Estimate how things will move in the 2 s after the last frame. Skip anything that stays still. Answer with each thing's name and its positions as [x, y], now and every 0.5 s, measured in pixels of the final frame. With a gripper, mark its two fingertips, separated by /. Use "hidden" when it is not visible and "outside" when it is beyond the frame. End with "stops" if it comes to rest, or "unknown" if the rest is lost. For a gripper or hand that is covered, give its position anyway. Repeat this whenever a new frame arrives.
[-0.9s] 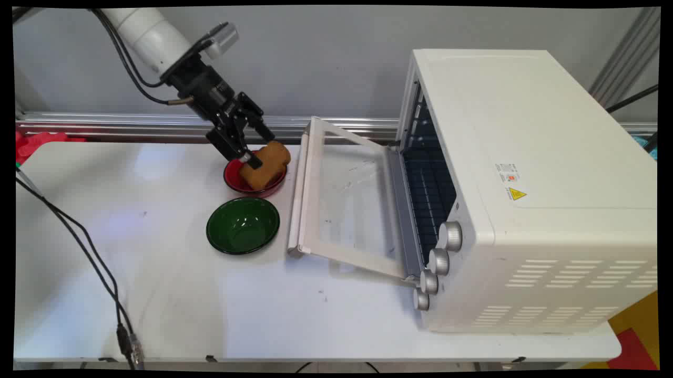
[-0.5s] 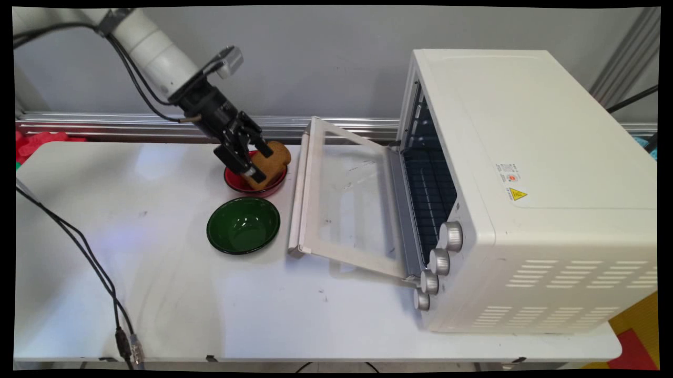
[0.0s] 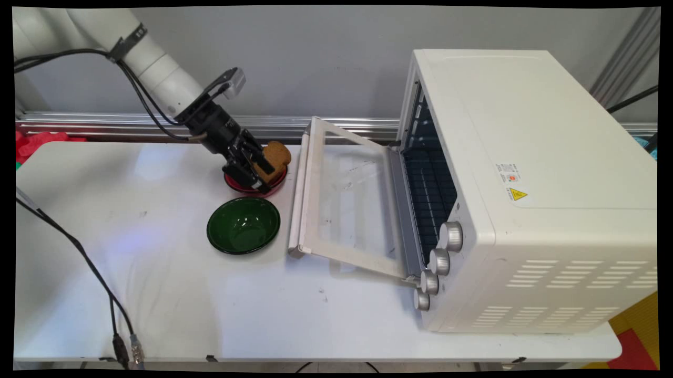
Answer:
black robot gripper: [265, 189]/[271, 171] [276, 193]/[277, 179] [287, 197]/[283, 186] [300, 196]/[298, 186] [316, 183]/[312, 173]

